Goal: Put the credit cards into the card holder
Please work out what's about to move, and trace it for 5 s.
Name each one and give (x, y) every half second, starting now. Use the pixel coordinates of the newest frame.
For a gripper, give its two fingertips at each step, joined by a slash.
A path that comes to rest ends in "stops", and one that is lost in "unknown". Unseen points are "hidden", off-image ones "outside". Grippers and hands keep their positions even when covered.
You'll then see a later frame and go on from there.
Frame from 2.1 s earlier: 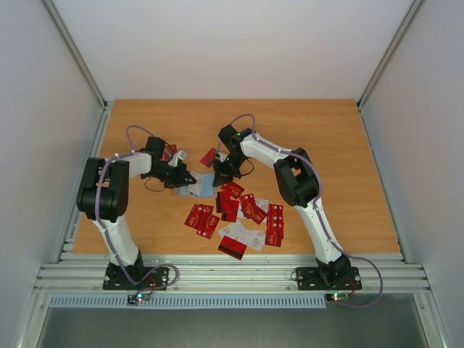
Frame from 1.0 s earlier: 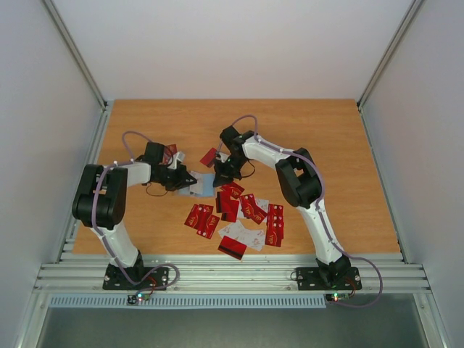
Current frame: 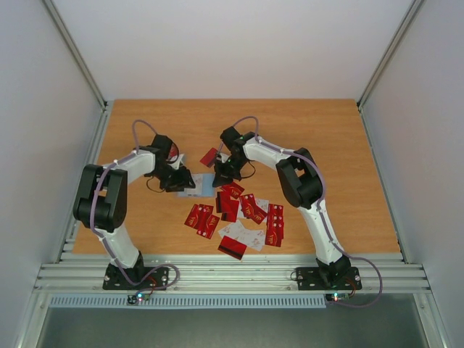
white card with magnetic stripe: (193, 184) (193, 185) (195, 185) (195, 185) (196, 186) (202, 186) (204, 186) (206, 180) (207, 186) stops
robot's left gripper: (184, 189)/(195, 187) (185, 187)/(193, 186) (192, 186)/(198, 185) (187, 183)/(194, 182) (188, 185)/(196, 184) (196, 186)/(204, 185) (198, 187)/(206, 185) (200, 181)/(209, 178) (199, 182)/(208, 180) (202, 183)/(202, 182) (201, 186)/(201, 186)
robot's right gripper: (214, 187)/(214, 187) (213, 187)/(213, 187) (212, 188)/(212, 188) (212, 188)/(212, 188) (212, 188)/(212, 188) (212, 188)/(212, 188) (214, 188)/(214, 188) (215, 182)/(217, 182) (219, 182)/(223, 183) (210, 177)/(214, 179) (212, 183)/(217, 185)

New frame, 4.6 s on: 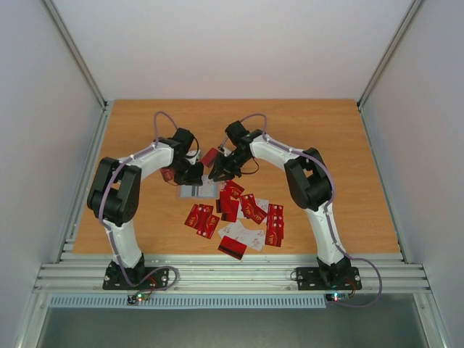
white card with magnetic stripe: (207, 186) (207, 186) (207, 186) (207, 186) (199, 186) (188, 186) hidden hidden hidden hidden hidden
robot's left gripper: (201, 184)/(202, 184) (201, 187)/(201, 187) (201, 187)/(201, 187) (201, 187)/(201, 187) (201, 186)/(201, 186) (187, 173)/(189, 173) (173, 187)/(175, 186) (172, 188)/(175, 187) (171, 206)/(182, 204) (195, 222)/(203, 222) (208, 230)/(215, 230)
robot's right gripper: (210, 178)/(214, 180) (212, 184)/(217, 186) (210, 183)/(215, 185) (209, 184)/(214, 186) (208, 187)/(214, 188) (200, 181)/(206, 183) (188, 183)/(193, 184) (193, 183)/(198, 184) (219, 197)/(226, 198) (237, 231)/(254, 234) (231, 254)/(249, 258)

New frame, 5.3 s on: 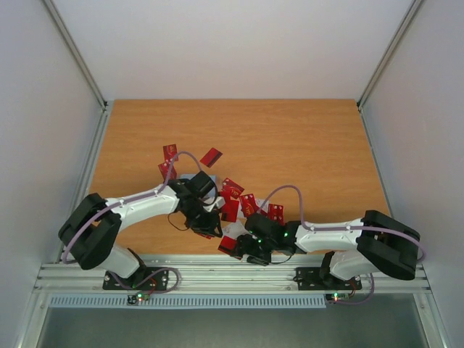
red card with black stripe: (232, 247) (232, 247) (233, 249) (235, 247) (236, 246) (238, 242) (233, 231) stops
robot's left gripper: (216, 235)/(222, 236) (220, 240)/(226, 241) (224, 242)/(228, 242) (224, 242)/(229, 242) (225, 243)/(230, 243) (224, 243)/(229, 242) (208, 212)/(218, 217) (211, 212)/(218, 220) (218, 221)/(222, 227) (230, 223)/(232, 226) (233, 224)/(234, 226)
robot's right gripper: (231, 254)/(247, 260) (229, 254)/(242, 259) (234, 256)/(243, 259) (236, 255)/(243, 257) (230, 246)/(236, 246) (238, 247)/(238, 247) (234, 233)/(234, 233) (234, 234)/(234, 234) (237, 235)/(237, 235) stops

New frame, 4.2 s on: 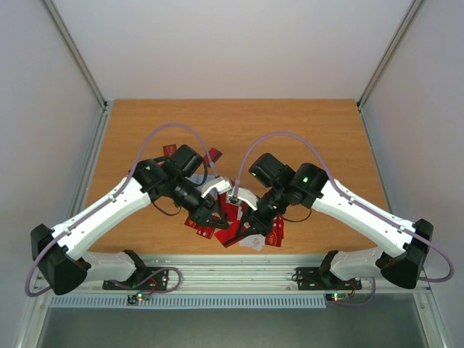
red card with black stripe: (230, 235) (231, 233) (231, 232) (232, 230) (234, 225) (209, 190) (193, 181) stops
robot's left gripper: (225, 222)/(228, 227) (232, 223)/(233, 226) (235, 223)/(235, 225) (236, 223)/(236, 224) (237, 217)/(237, 217) (208, 186)/(208, 186) (190, 177)/(191, 177) stops
robot's right gripper: (237, 235)/(237, 234) (239, 234)/(239, 234) (240, 232)/(240, 232) (241, 229)/(241, 228) (242, 221)/(244, 216) (237, 201)/(248, 194) (223, 185)/(235, 186) (202, 183)/(211, 184) (200, 178)/(205, 179) (209, 179)/(212, 180) (211, 184)/(212, 184)

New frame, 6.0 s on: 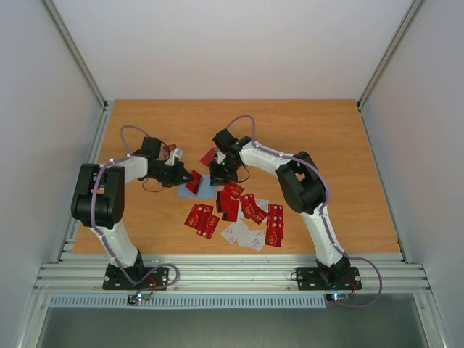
robot's left gripper: (193, 179)/(193, 179) (194, 181)/(194, 181) (196, 180)/(196, 180) (196, 180)/(196, 180) (197, 181)/(197, 181) (198, 181)/(198, 181) (197, 184)/(200, 183) (193, 185)/(201, 183) (187, 186)/(199, 184) (189, 186)/(200, 184) (192, 187)/(202, 185)

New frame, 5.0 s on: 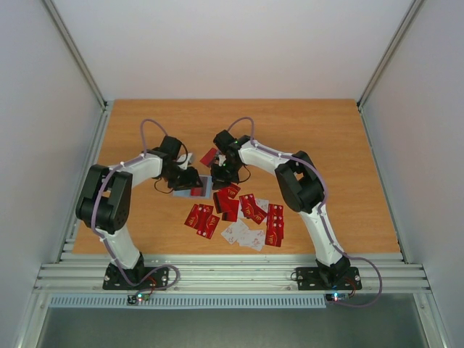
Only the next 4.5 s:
robot's left gripper: (192, 187)/(202, 185) (195, 187)/(205, 185) (194, 187)/(205, 184) (195, 186)/(204, 184) (196, 186)/(198, 185) (196, 188)/(196, 188) (197, 190)/(197, 190) (198, 190)/(198, 190) (198, 189)/(198, 189) (192, 179)/(193, 178)
robot's right gripper: (214, 189)/(214, 189) (213, 189)/(213, 189) (213, 184)/(215, 184) (207, 176)/(214, 178) (207, 177)/(213, 180) (208, 180)/(214, 182) (209, 184)/(215, 186) (207, 184)/(213, 186) (204, 186)/(209, 187) (197, 182)/(202, 183)

